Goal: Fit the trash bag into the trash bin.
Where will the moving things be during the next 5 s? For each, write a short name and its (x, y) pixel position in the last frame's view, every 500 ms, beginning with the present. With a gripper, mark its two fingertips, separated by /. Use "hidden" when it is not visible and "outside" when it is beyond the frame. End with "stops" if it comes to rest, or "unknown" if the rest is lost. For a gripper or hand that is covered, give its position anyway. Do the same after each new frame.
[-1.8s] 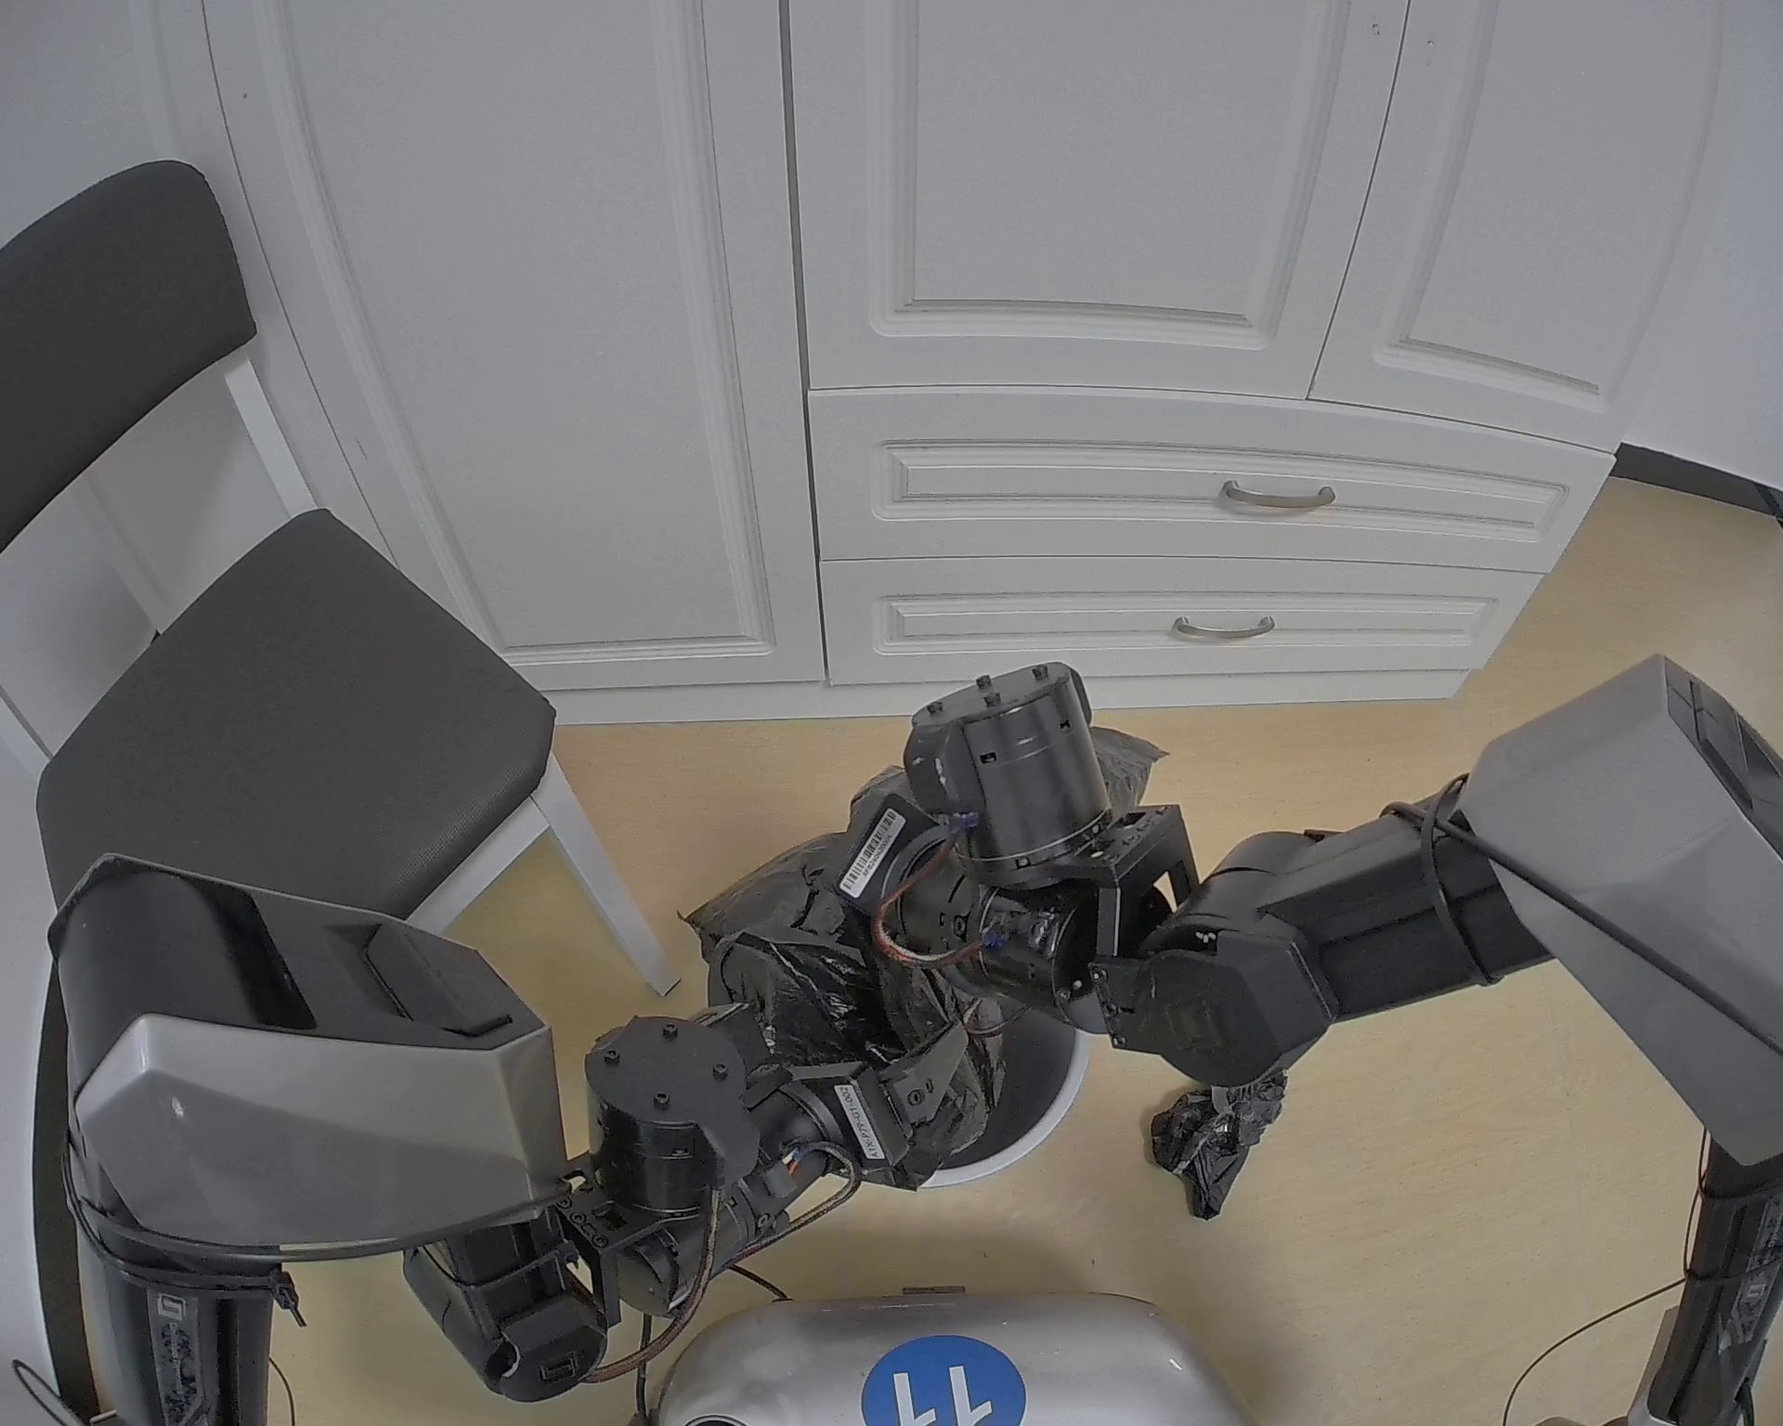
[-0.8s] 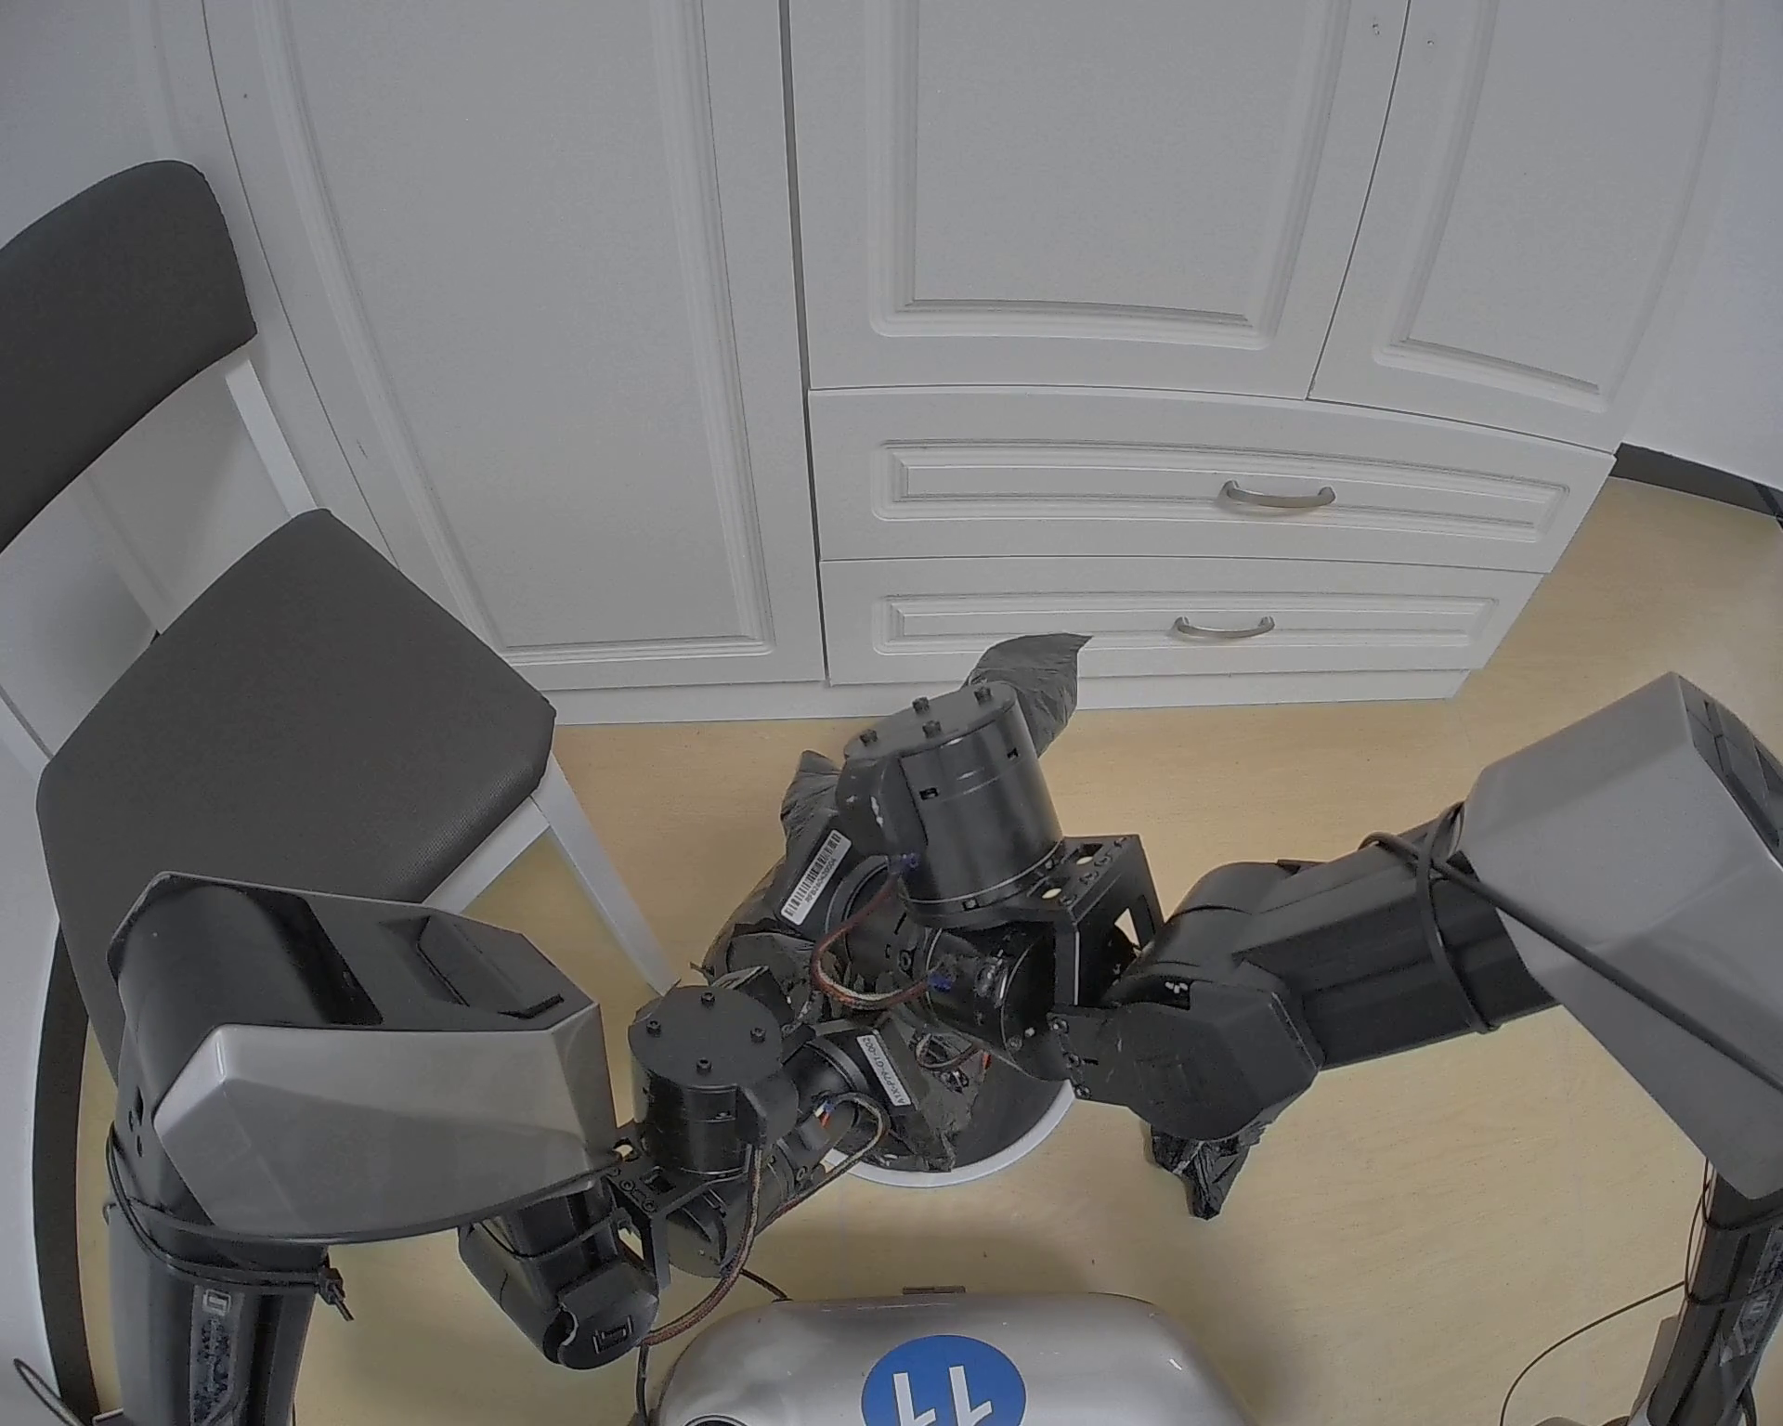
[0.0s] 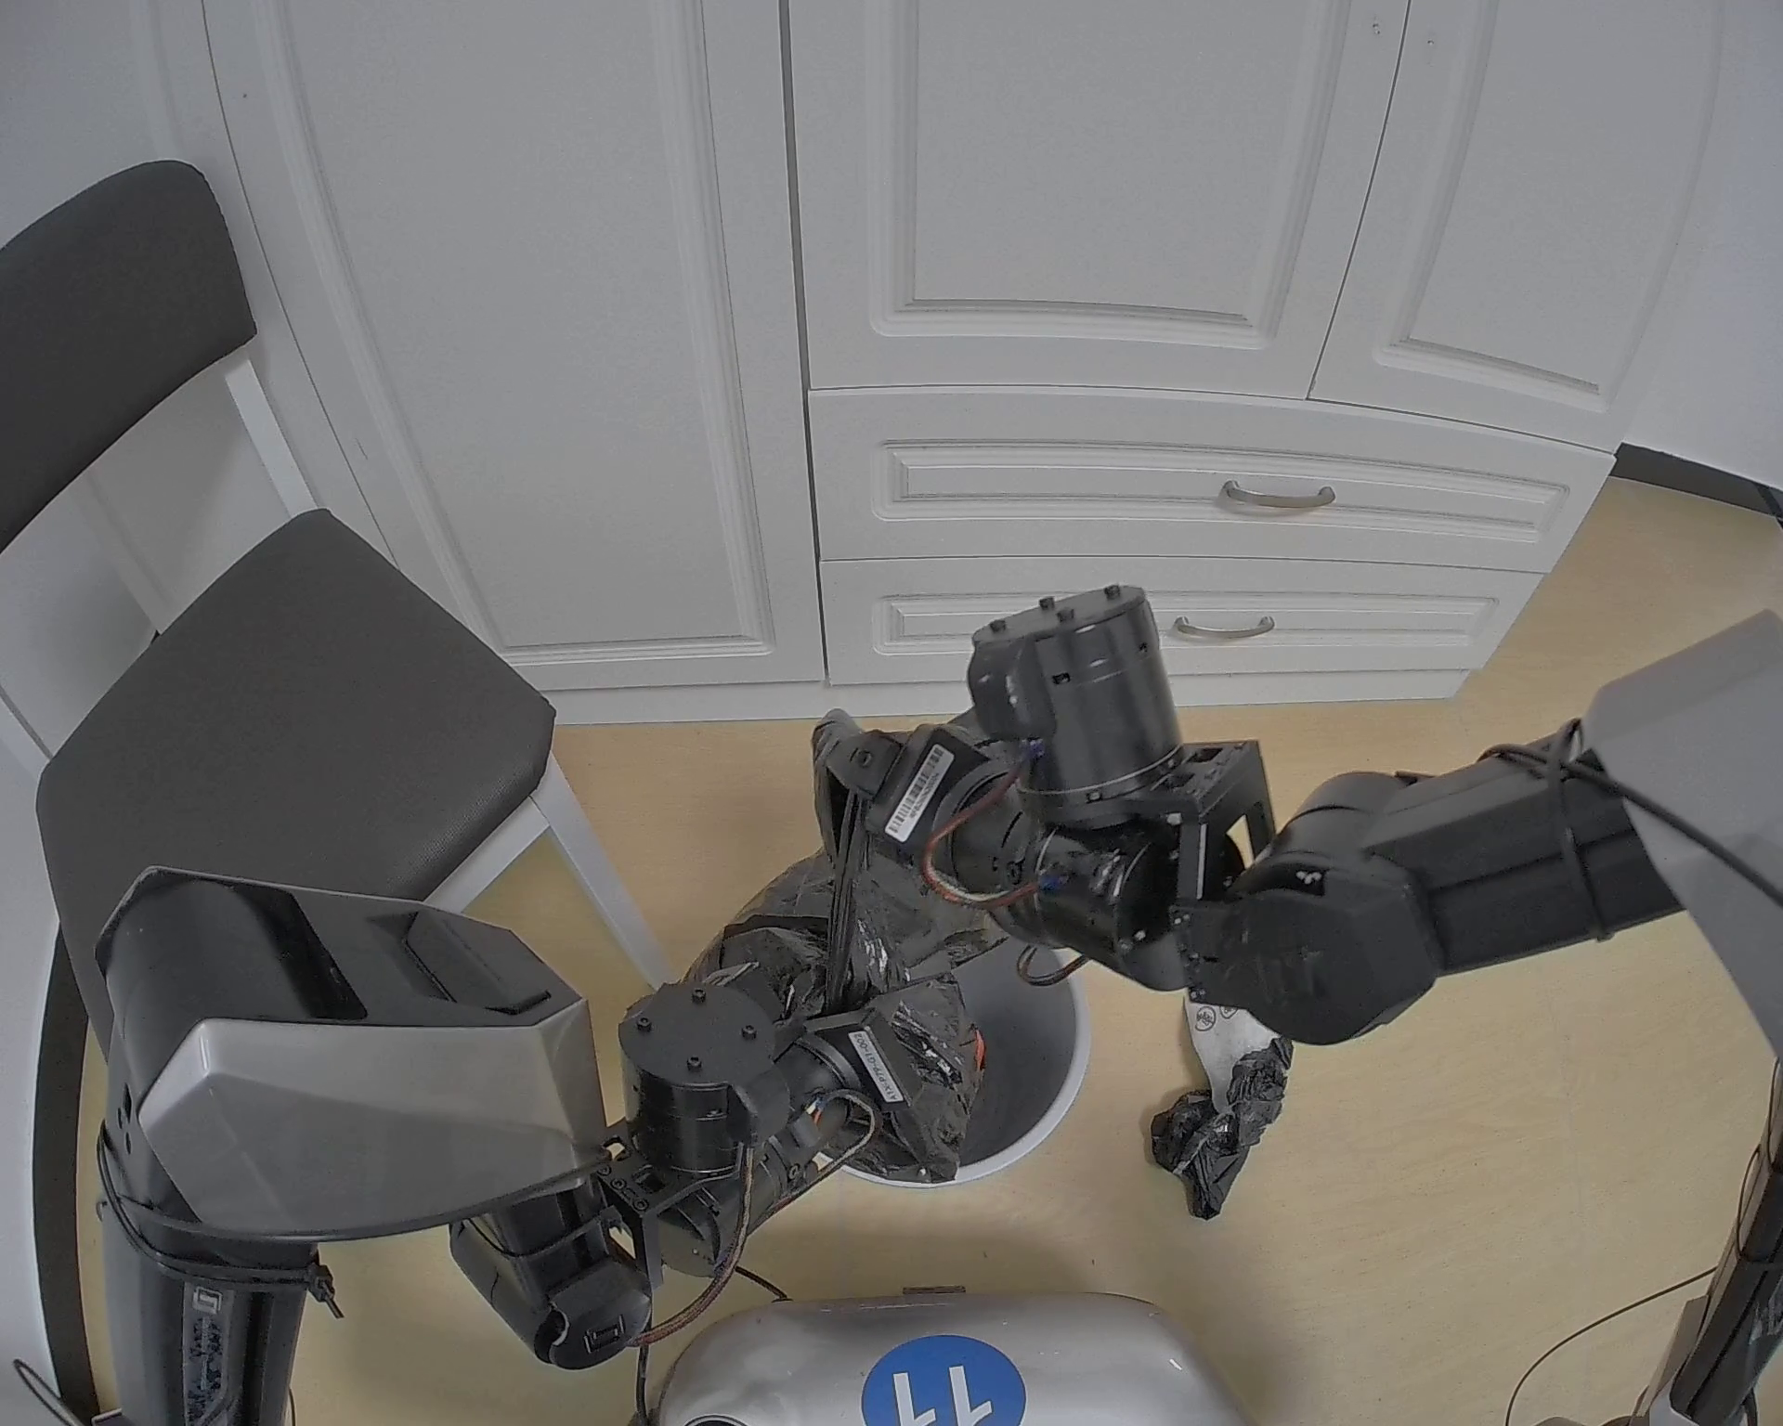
black plastic trash bag: (872, 947) (880, 922) (891, 916) (968, 930) (988, 958) (925, 983) (866, 1013) (847, 1023) (829, 1032) stops
robot's left gripper: (884, 992)/(891, 990) (879, 995)/(886, 993) (899, 983)/(906, 982) (981, 1008)/(989, 1008) (1000, 1007)/(1008, 1007) (872, 1137)/(879, 1138) (781, 1104)/(788, 1105) (772, 1106)/(779, 1107) (768, 1103)/(775, 1105) (772, 1102)/(779, 1103) (769, 1068)/(776, 1070)
robot's right gripper: (844, 756)/(989, 842) (906, 728)/(1062, 811) (993, 688)/(1160, 764) (1220, 685)/(1232, 690) (1258, 673)/(1265, 676) (1255, 694)/(1262, 697) (1198, 835)/(1205, 836) (1158, 825)/(1164, 826) (1038, 919)/(1045, 920) (953, 1006)/(960, 1007) (932, 1037)/(938, 1039)

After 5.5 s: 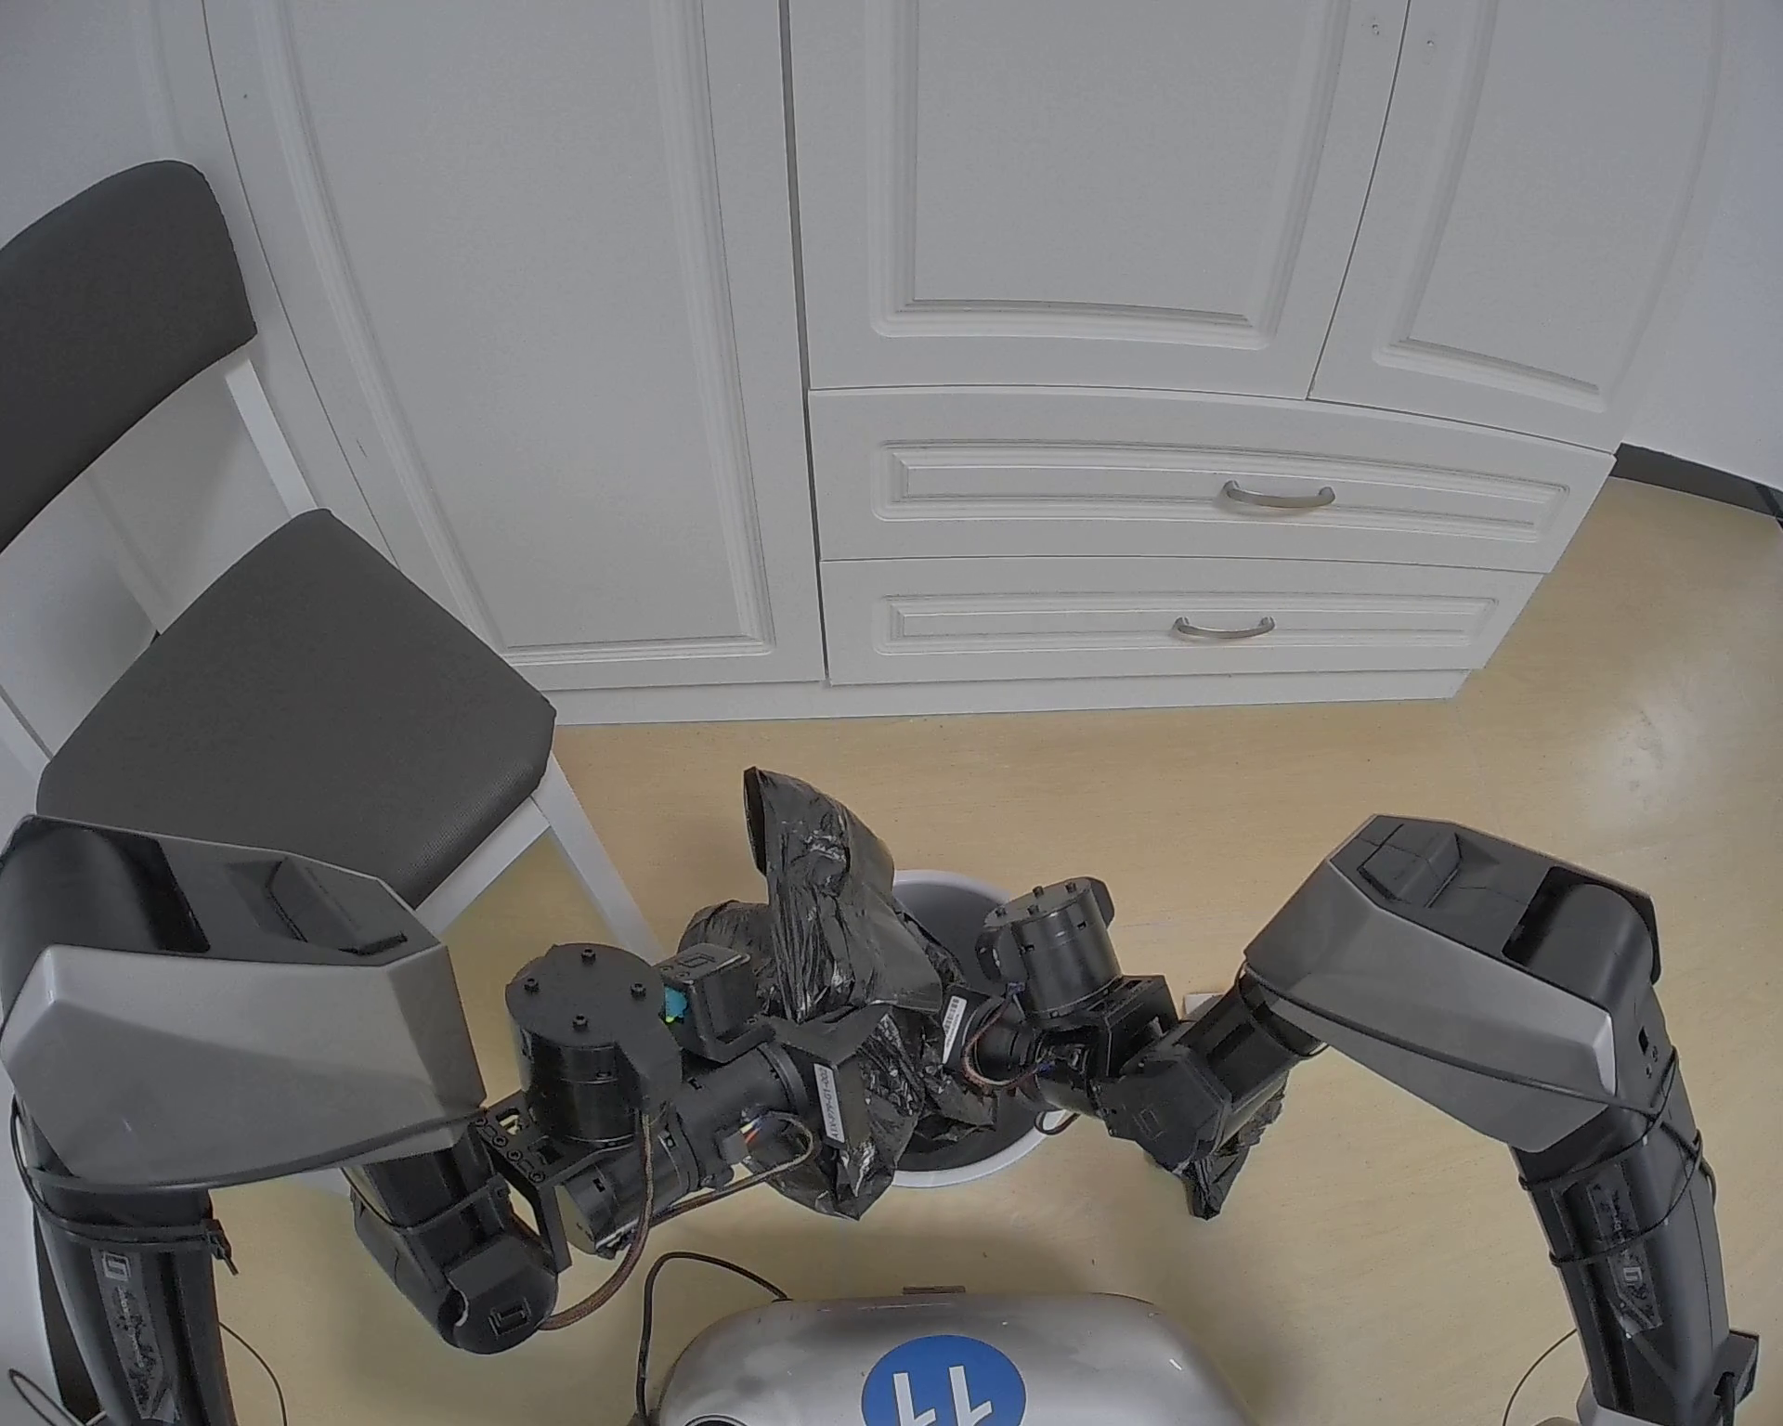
black plastic trash bag: (847, 1014) (877, 1005) (906, 997) (936, 989) (944, 989) (933, 1039) stops
robot's left gripper: (872, 996)/(880, 999) (892, 993)/(899, 995) (950, 967)/(957, 969) (989, 957)/(996, 959) (908, 917)/(1068, 957) (765, 867)/(934, 915) (701, 939)/(852, 1005) (703, 961)/(852, 1026) (727, 991)/(872, 1059) (706, 1014)/(837, 1085) (713, 955)/(848, 1009)
robot's right gripper: (942, 1025)/(948, 1027) (1007, 949)/(1013, 952) (1127, 818)/(1133, 821) (1228, 780)/(1234, 782) (1249, 839)/(1255, 840) (1133, 914)/(1140, 914) (1068, 978)/(1081, 977) (1011, 960)/(1149, 964) (1073, 979)/(1085, 980) (1079, 959)/(1086, 959) (1056, 973)/(1064, 974)

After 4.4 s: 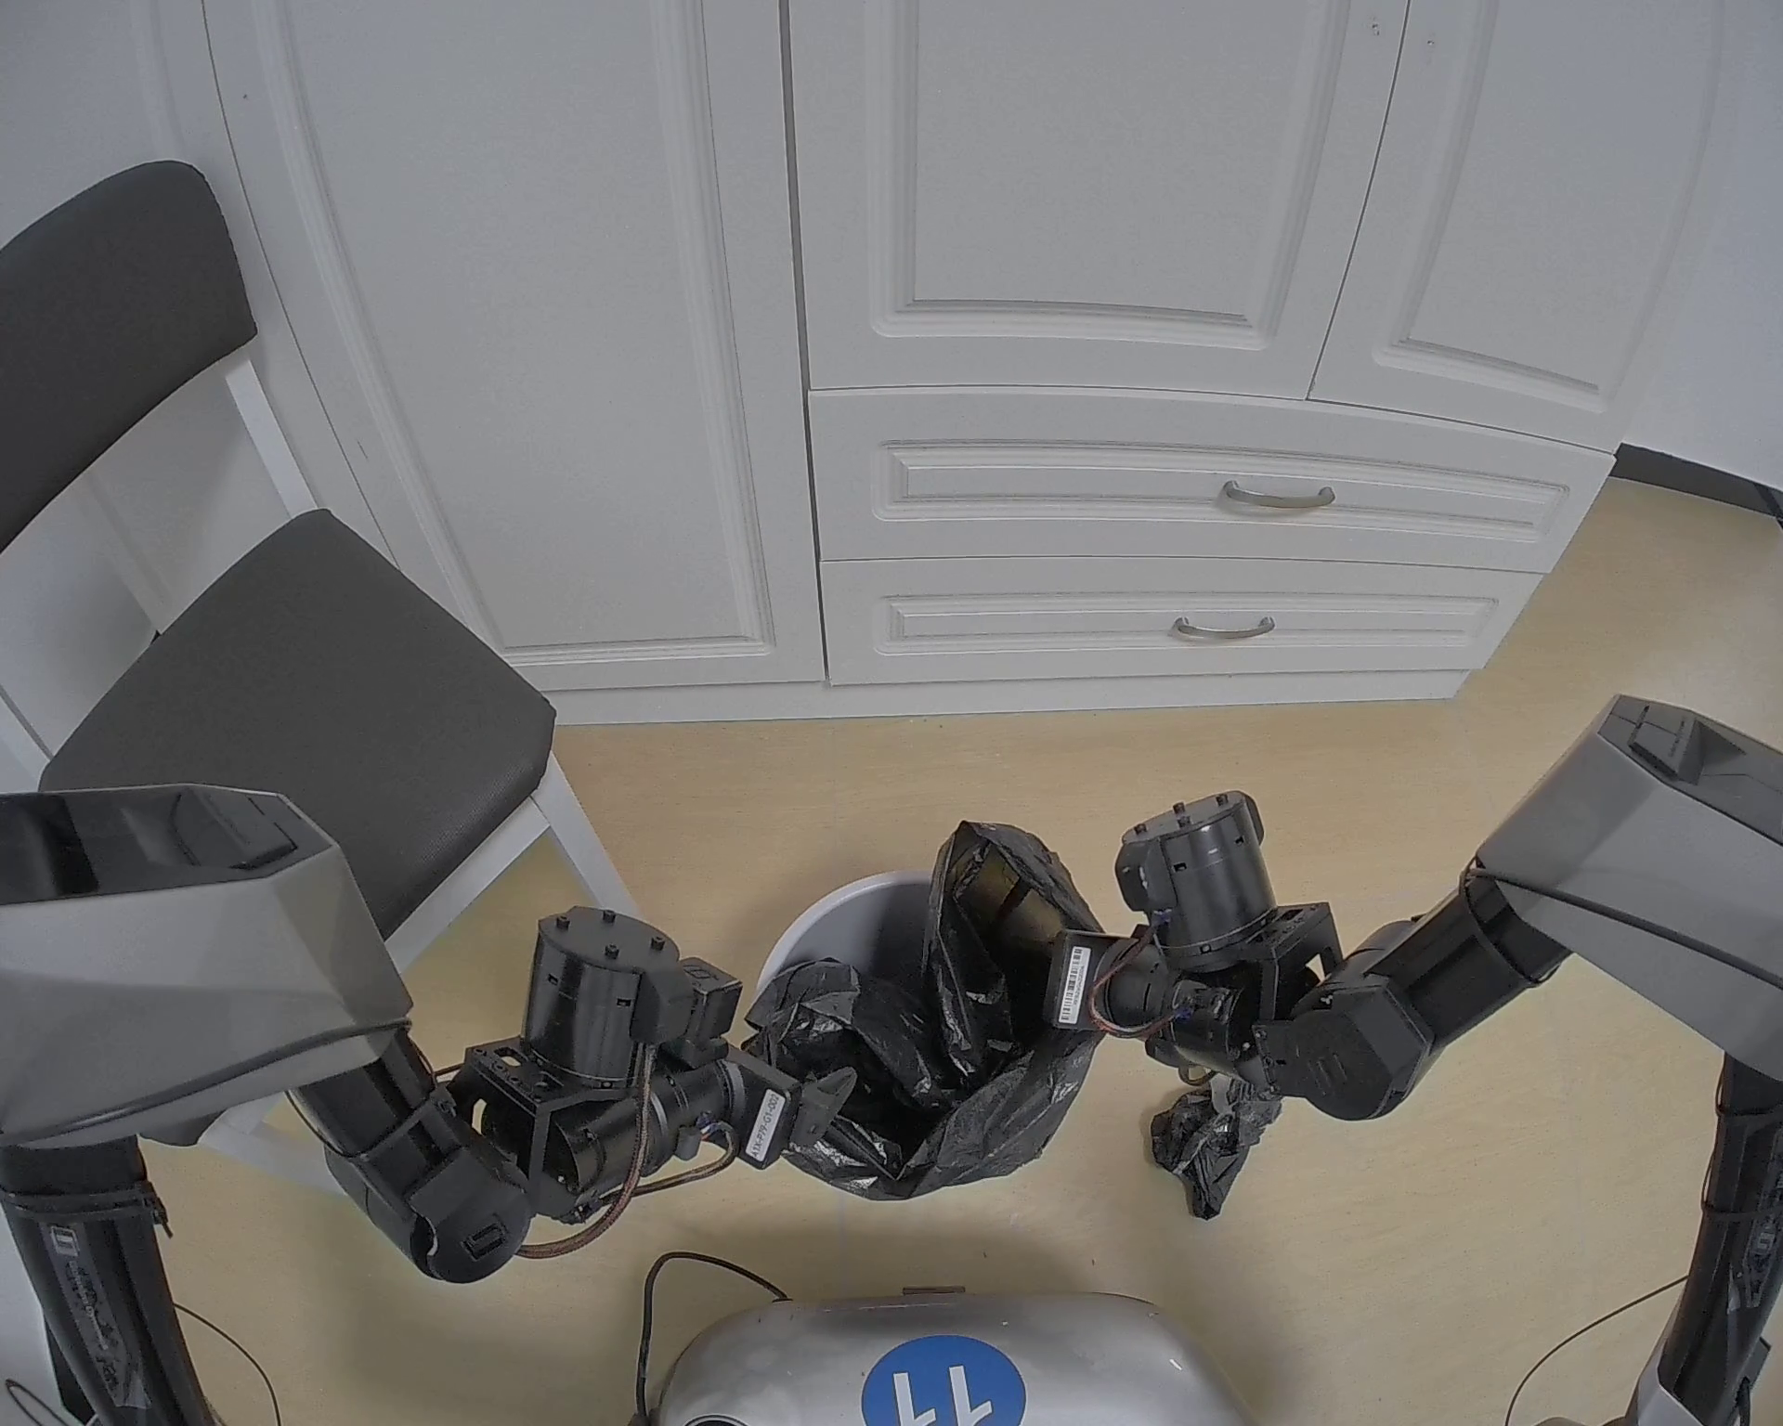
black plastic trash bag: (939, 1033) (932, 1038) (926, 1039) (943, 1028) (963, 1034) (973, 1065) (973, 1095) (966, 1058) (977, 1049) (989, 1072) (977, 1089)
robot's left gripper: (711, 1006)/(844, 1077) (715, 949)/(852, 1001) (700, 938)/(829, 1002) (731, 946)/(739, 949) (709, 941)/(716, 944) (685, 1001)/(693, 1005) (721, 1046)/(728, 1051) (709, 981)/(716, 985) (654, 998)/(661, 1003) (645, 1041)/(652, 1047) (686, 1060)/(693, 1066)
robot's right gripper: (1078, 964)/(1085, 965) (1064, 968)/(1071, 968) (1046, 984)/(1053, 985) (1097, 988)/(1104, 987) (1172, 1049)/(1180, 1046) (1191, 1136)/(1198, 1132) (1169, 1179)/(1175, 1174) (1171, 1084)/(1178, 1081) (1243, 1101)/(1249, 1096) (1269, 1127)/(1275, 1121) (1208, 1161)/(1214, 1156)

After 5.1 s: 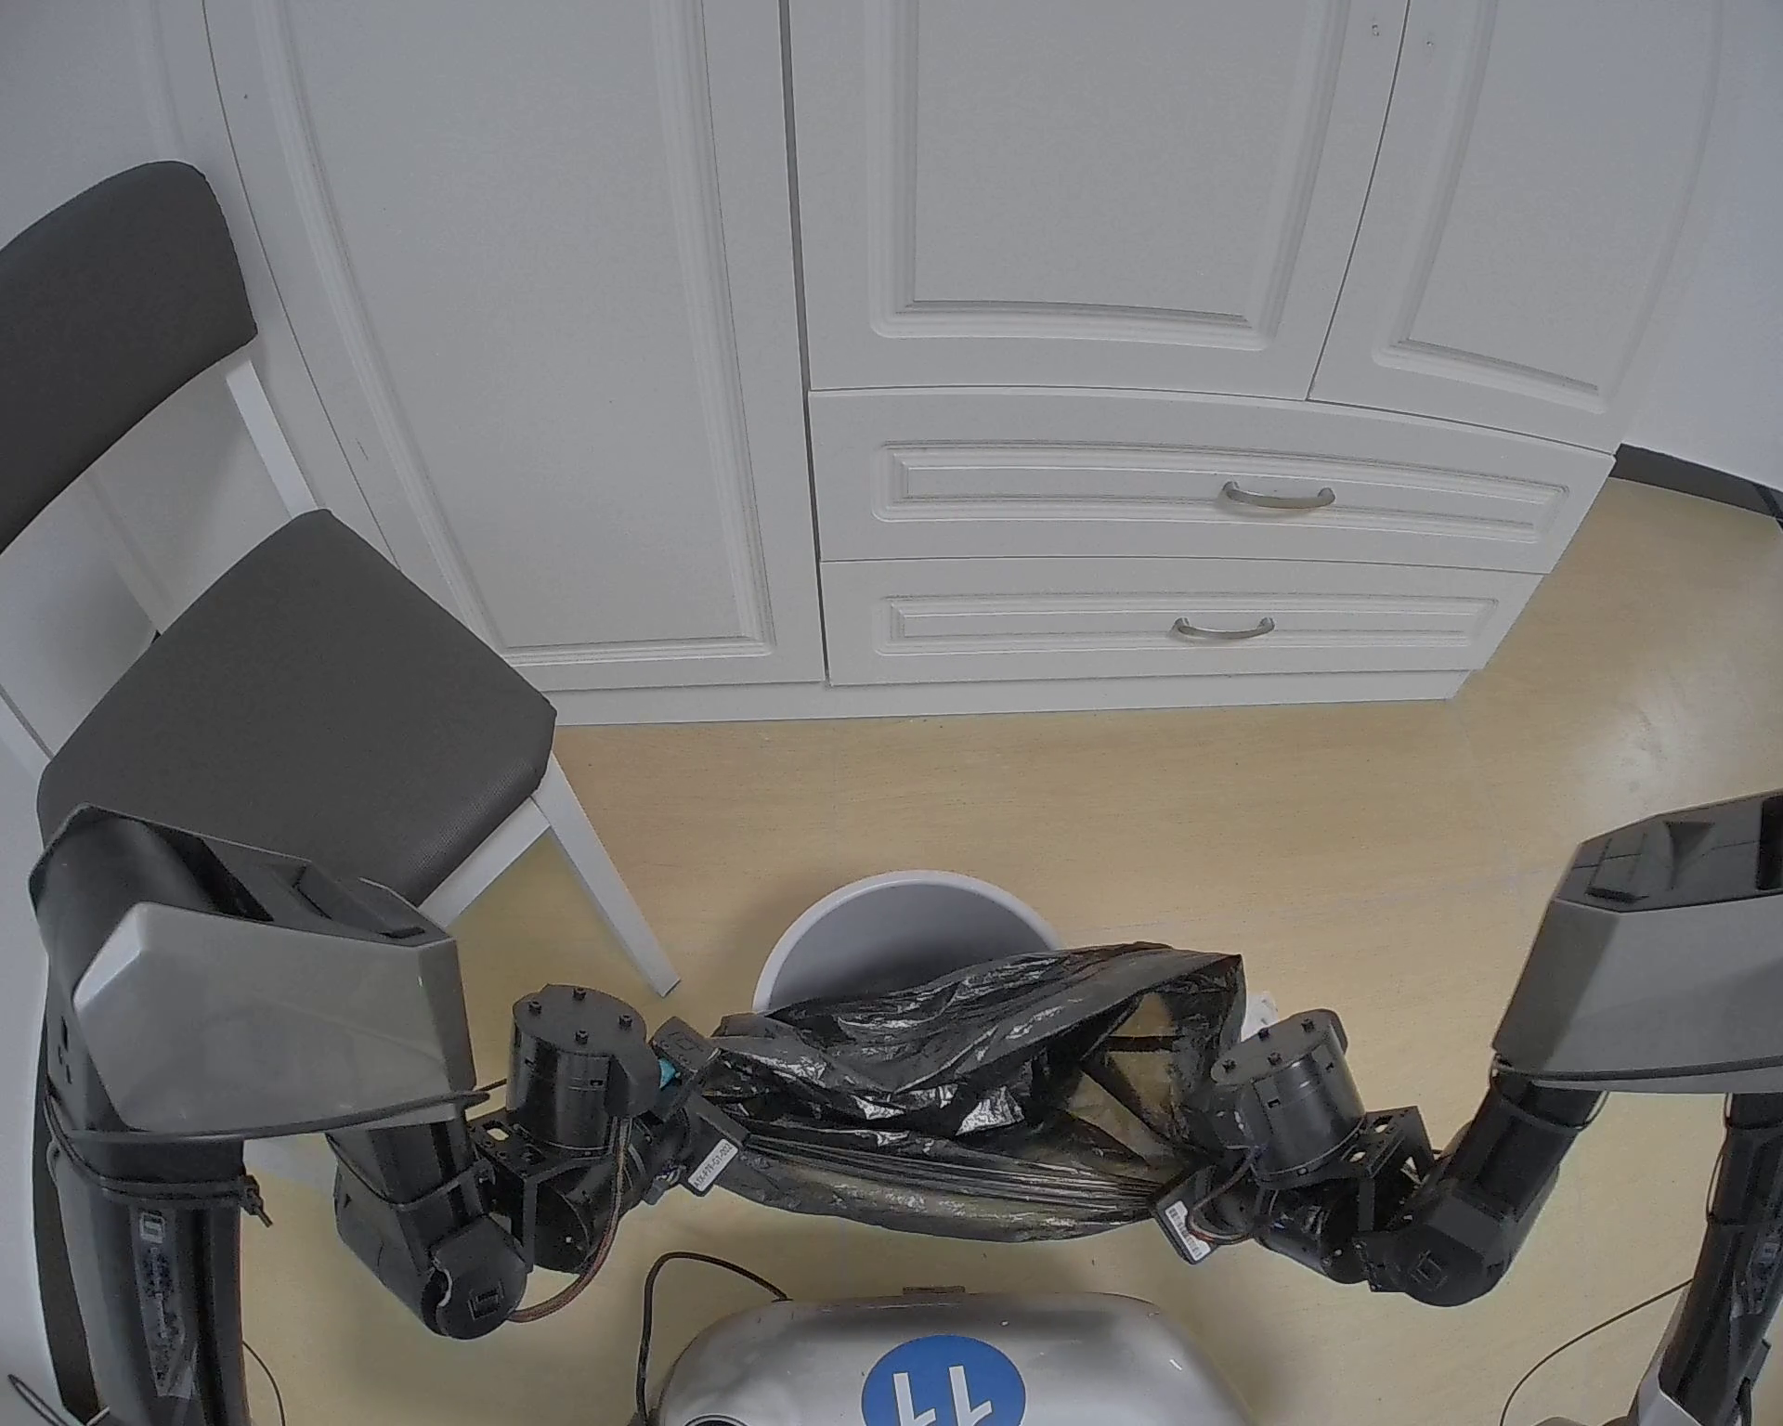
black plastic trash bag: (975, 1092) (962, 1068) (953, 1080) (952, 1096) (947, 1088) (943, 1080) (939, 1071) (935, 1062) (926, 1034) (914, 994) (920, 1004)
robot's left gripper: (696, 1051)/(704, 1056) (708, 1015)/(715, 1019) (661, 1022)/(668, 1027) (680, 1015)/(687, 1019) (679, 979)/(686, 984) (617, 933)/(752, 1005) (608, 928)/(745, 1000) (605, 912)/(745, 982) (594, 889)/(736, 954) (583, 863)/(729, 923) (591, 851)/(738, 910)
robot's right gripper: (1187, 1149)/(1193, 1145) (1153, 1118)/(1159, 1115) (1163, 1163)/(1169, 1159) (1132, 1209)/(1245, 1113) (1171, 1151)/(1287, 1034) (1051, 1092)/(1162, 968) (1024, 1084)/(1122, 967) (1067, 1008)/(1078, 998) (1039, 837)/(1046, 835) (1000, 795)/(1007, 794) (972, 830)/(1107, 799)

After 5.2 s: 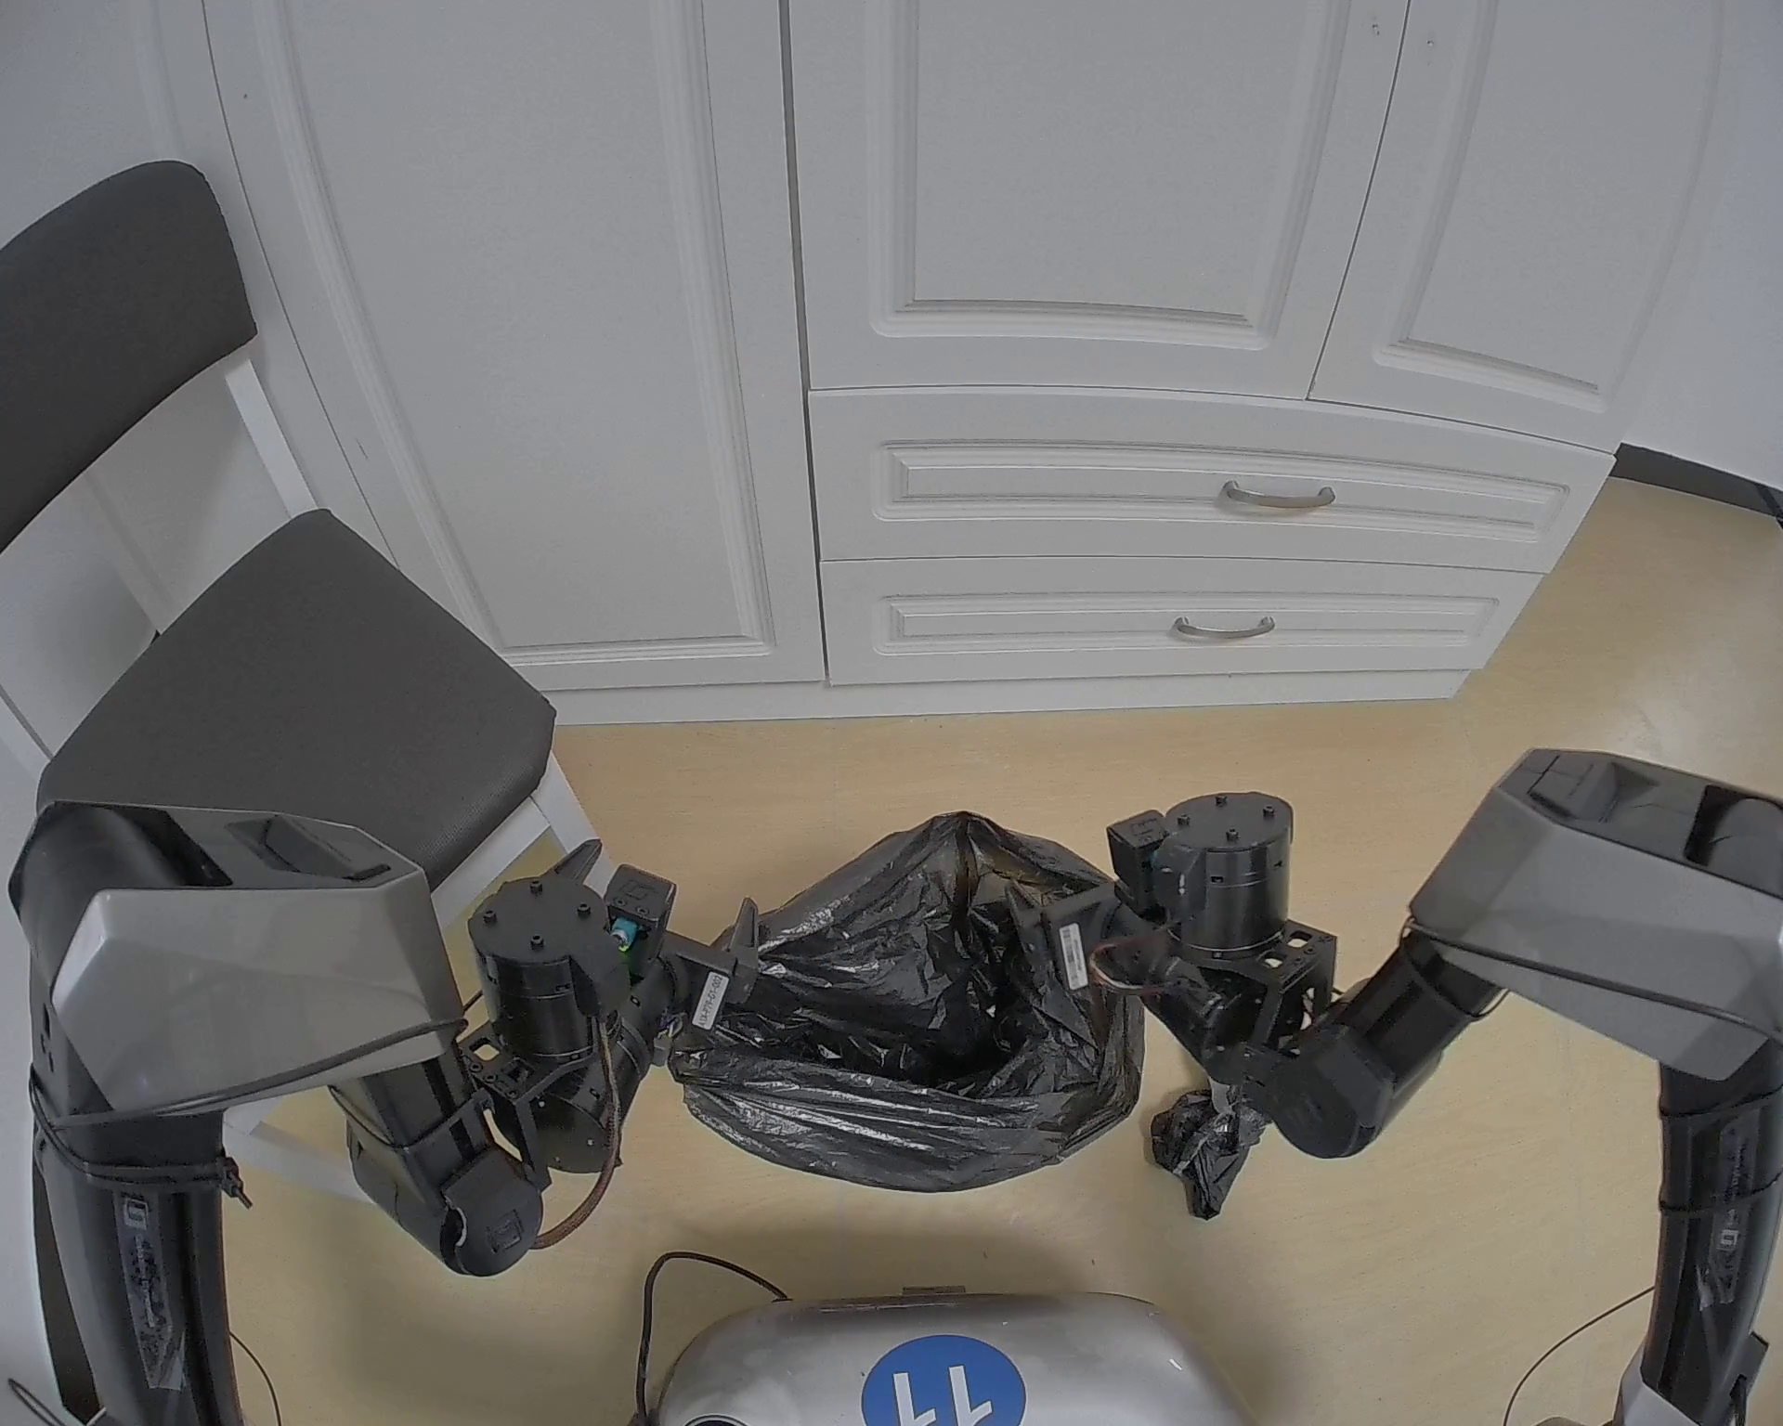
robot's left gripper: (598, 853)/(742, 909) (617, 851)/(751, 882) (609, 805)/(739, 810) (627, 796)/(755, 790) (639, 808)/(783, 820) (642, 807)/(795, 836) (647, 811)/(801, 841) (651, 809)/(805, 840) (653, 809)/(806, 839) (667, 831)/(820, 864) (628, 875)/(766, 919)
robot's right gripper: (1020, 886)/(1153, 836) (1122, 919)/(1240, 861) (1140, 915)/(1254, 865) (1132, 887)/(1245, 851) (1163, 988)/(1271, 930) (1099, 1145)/(1197, 1046) (1043, 1011)/(1165, 937) (1010, 894)/(1136, 863) (1007, 769)/(1129, 780) (1032, 853)/(1155, 849) (1061, 878)/(1192, 850)

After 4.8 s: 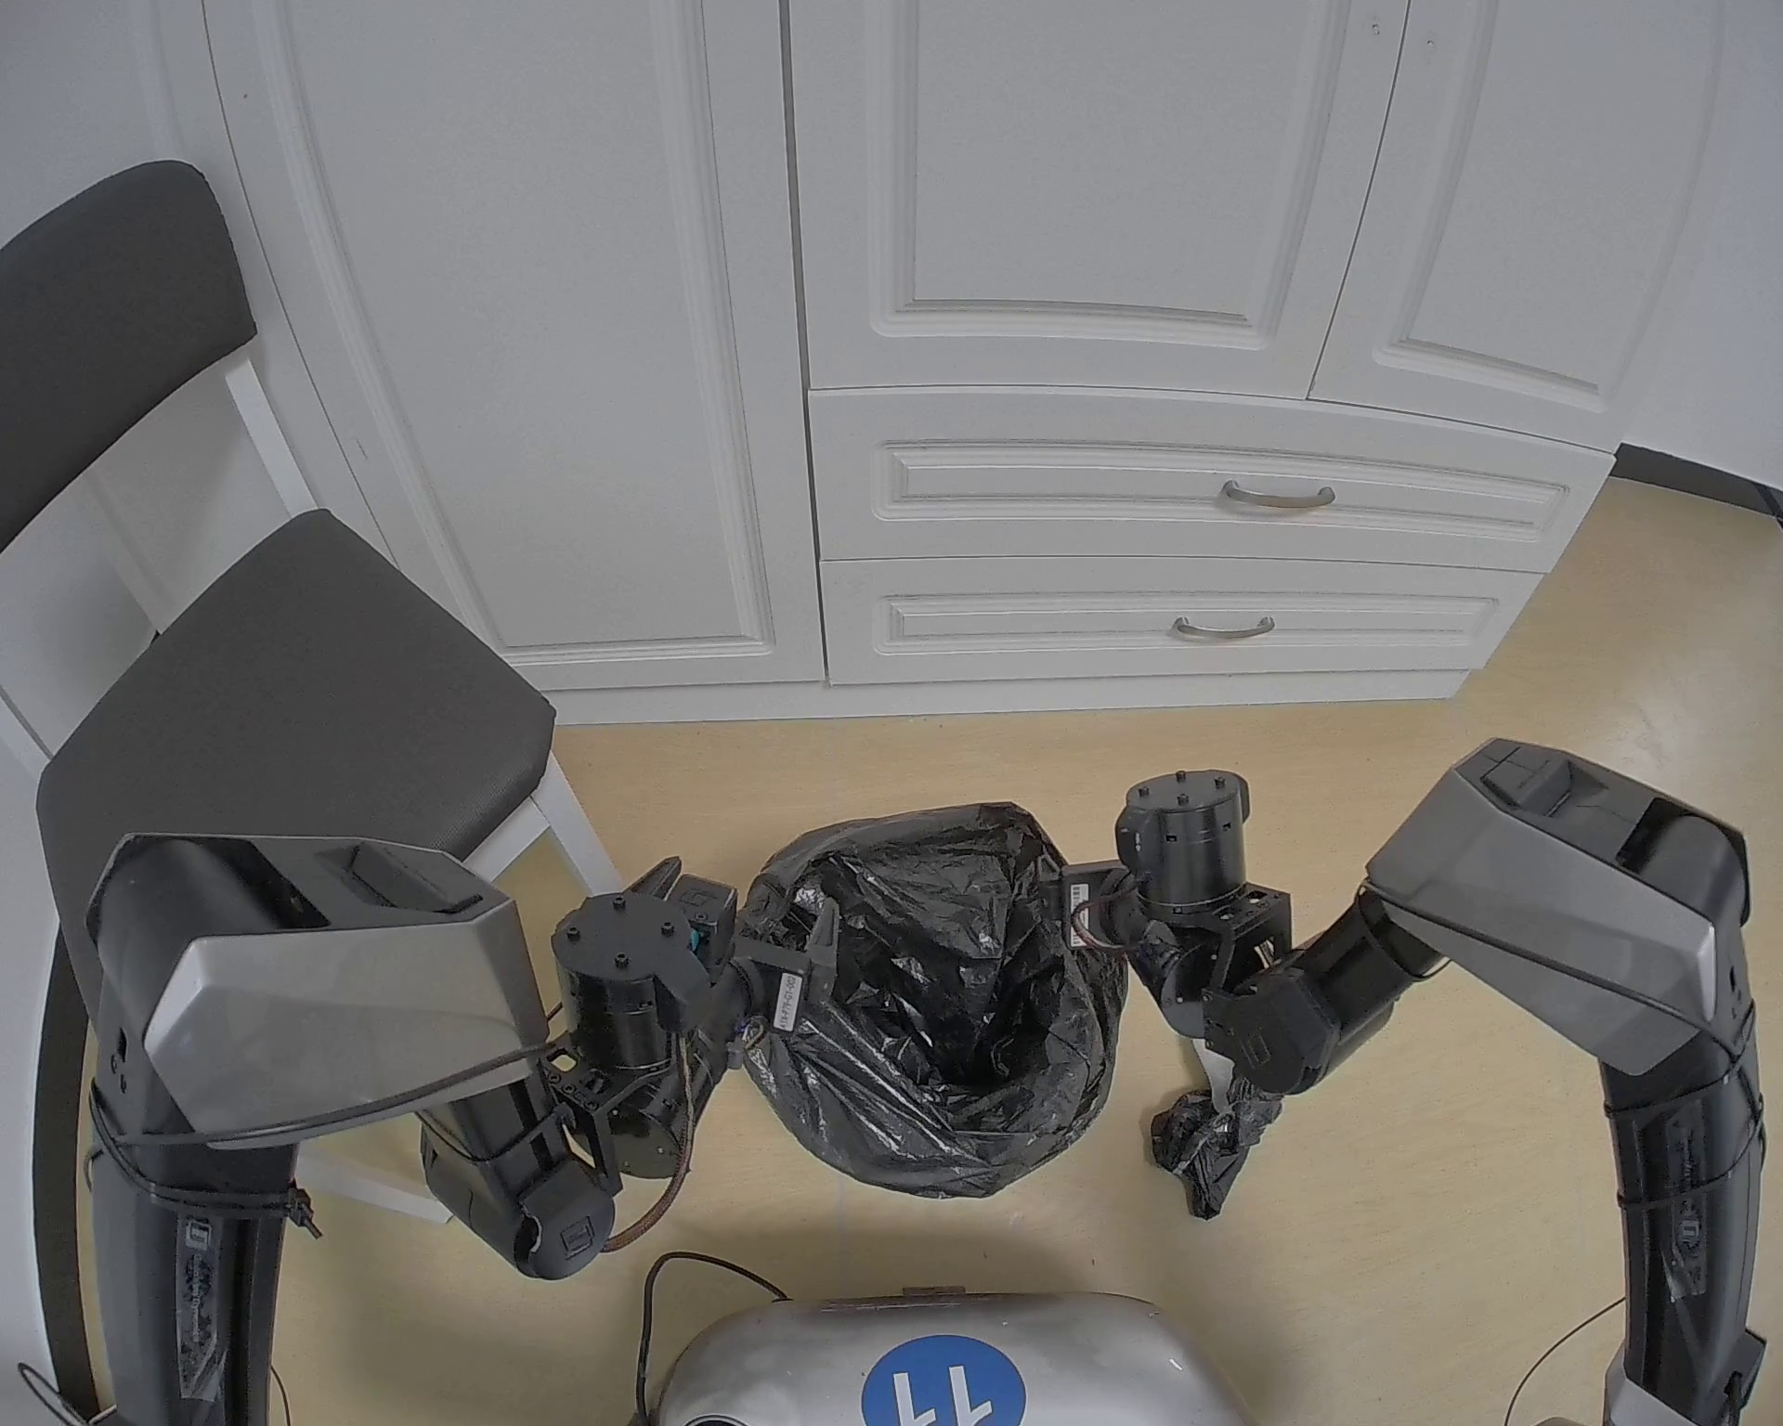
black plastic trash bag: (931, 997) (901, 1005) (896, 1017) (894, 1019) (904, 1006) (908, 1007) (897, 1024) (886, 1039) stops
robot's left gripper: (675, 868)/(822, 908) (538, 872)/(668, 913) (563, 864)/(694, 898) (598, 868)/(731, 899) (595, 855)/(730, 884) (592, 849)/(725, 875) (573, 881)/(699, 906) (567, 904)/(691, 929) (588, 911)/(717, 940) (598, 981)/(717, 1060) (619, 1047)/(725, 1132)
robot's right gripper: (1051, 862)/(1179, 846) (1070, 885)/(1202, 850) (1073, 909)/(1203, 867) (1005, 909)/(1134, 873) (1030, 847)/(1151, 833) (1090, 800)/(1207, 798) (1078, 884)/(1196, 866) (1078, 869)/(1197, 852) (1093, 839)/(1218, 822) (1083, 925)/(1210, 880) (1083, 945)/(1210, 893)

